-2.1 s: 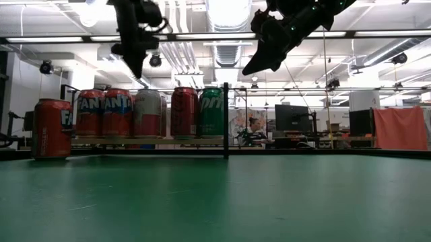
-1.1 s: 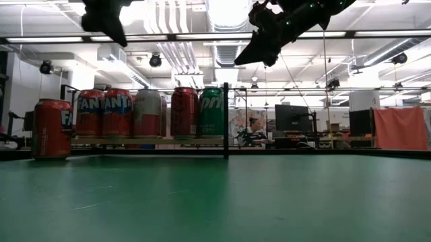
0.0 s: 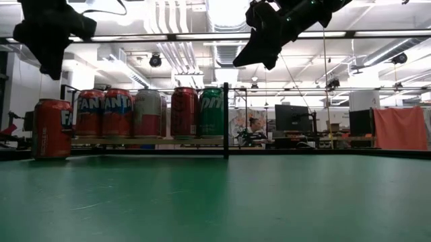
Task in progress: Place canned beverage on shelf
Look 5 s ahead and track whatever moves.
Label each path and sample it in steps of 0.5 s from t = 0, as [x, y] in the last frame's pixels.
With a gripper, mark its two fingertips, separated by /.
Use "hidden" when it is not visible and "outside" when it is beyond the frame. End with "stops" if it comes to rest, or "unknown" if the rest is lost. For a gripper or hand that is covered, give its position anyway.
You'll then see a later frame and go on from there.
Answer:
robot's left gripper: [57, 79]/[57, 79] [66, 83]/[66, 83] [68, 82]/[79, 84] [82, 74]/[99, 79] [92, 76]/[109, 82] [98, 88]/[113, 98] [93, 92]/[107, 101] [72, 90]/[90, 97] [63, 89]/[82, 98] [44, 99]/[65, 111] [59, 104]/[75, 114]
robot's right gripper: [233, 64]/[233, 64] [233, 70]/[233, 70] [237, 80]/[237, 81] [236, 79]/[236, 79] [238, 84]/[238, 84] [239, 85]/[239, 85] [240, 86]/[240, 86] [237, 81]/[237, 81] [236, 79]/[236, 80] [235, 78]/[235, 78] [234, 76]/[234, 76]

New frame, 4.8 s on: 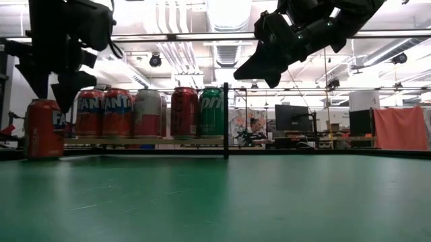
orange Fanta can: [44, 130] [68, 129] [73, 128] [73, 128] [79, 127] [55, 143] [28, 143] [10, 143] [1, 142] [5, 129] [83, 55]
robot's left gripper: [45, 99]/[65, 111] [71, 100]/[86, 105] [74, 88]/[76, 90] [89, 84]/[89, 85] [95, 98]/[95, 98] [86, 100]/[86, 100] [36, 108]/[18, 107] [35, 120]/outside [11, 151]/outside [14, 156]/outside [112, 60]/[100, 60]
robot's right gripper: [234, 76]/[234, 76] [234, 76]/[234, 76] [229, 67]/[229, 67] [209, 46]/[209, 46] [210, 47]/[210, 47] [210, 46]/[210, 46] [213, 50]/[213, 50] [215, 53]/[215, 54] [217, 57]/[217, 57] stops

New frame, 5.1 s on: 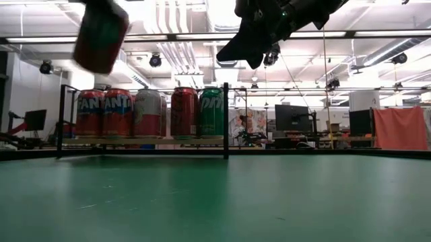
orange Fanta can: [102, 38] [136, 34] [170, 30] [163, 61] [161, 74] [168, 61] [174, 43] [177, 22] [180, 13] [185, 6] [190, 7]
robot's left gripper: [127, 32]/[121, 29] outside [177, 16]/[182, 8] [168, 51]/[174, 46] [167, 70]/[173, 65] [174, 50]/[178, 42] [179, 31]/[181, 18] [183, 11]/outside [184, 3]/outside outside outside
robot's right gripper: [217, 57]/[217, 57] [215, 51]/[215, 51] [210, 40]/[210, 41] [212, 36]/[213, 36] [218, 41]/[218, 41] [217, 43]/[217, 43] [208, 47]/[209, 47] [196, 28]/[196, 31] [192, 19]/[196, 28] [184, 10]/[186, 20] [186, 9]/[187, 18]

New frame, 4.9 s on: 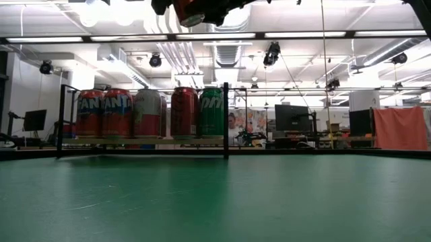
orange Fanta can: [185, 5] [208, 19] [217, 36] [218, 33] [217, 33] [216, 32] [197, 17] [170, 33] [160, 56] [154, 77] [149, 99]
robot's left gripper: outside outside [199, 17]/[196, 4] [201, 25]/[200, 14] [209, 28]/[209, 17] [208, 29]/[210, 20] [197, 13]/[200, 3] [160, 19]/[168, 17] [155, 67]/[162, 67] [148, 84]/[155, 84] [149, 94]/[155, 93]
robot's right gripper: [184, 9]/[185, 18] [218, 38]/[218, 40] [230, 50]/[229, 51] [230, 46]/[229, 48] [229, 46]/[229, 47] [229, 45]/[228, 47] [232, 43]/[231, 46] [235, 31]/[234, 32] [239, 38]/[238, 38] [240, 39]/[239, 39] [241, 40]/[239, 43]

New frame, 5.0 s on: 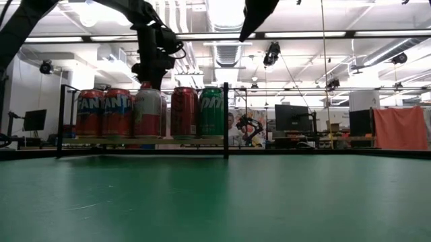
robot's left gripper: [149, 94]/[155, 93] [147, 97]/[154, 97] [145, 100]/[152, 99] [142, 101]/[150, 101] [142, 101]/[150, 101] [140, 107]/[147, 107] [138, 108]/[145, 108] [136, 112]/[144, 113] [137, 112]/[145, 113] [136, 112]/[146, 113] [139, 77]/[151, 76]

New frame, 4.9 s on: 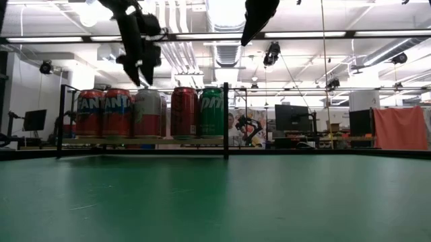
robot's left gripper: [138, 87]/[149, 86] [155, 34]/[164, 26] [157, 27]/[155, 18] [152, 42]/[151, 38] [137, 8]/[137, 8] outside outside stops
robot's right gripper: [242, 44]/[242, 47] [235, 39]/[233, 43] [222, 43]/[222, 47] [194, 45]/[201, 50] [177, 51]/[178, 51] [159, 38]/[159, 38] [146, 57]/[146, 57] [143, 73]/[143, 73] [146, 89]/[146, 89] [148, 87]/[148, 87] [143, 75]/[143, 75]

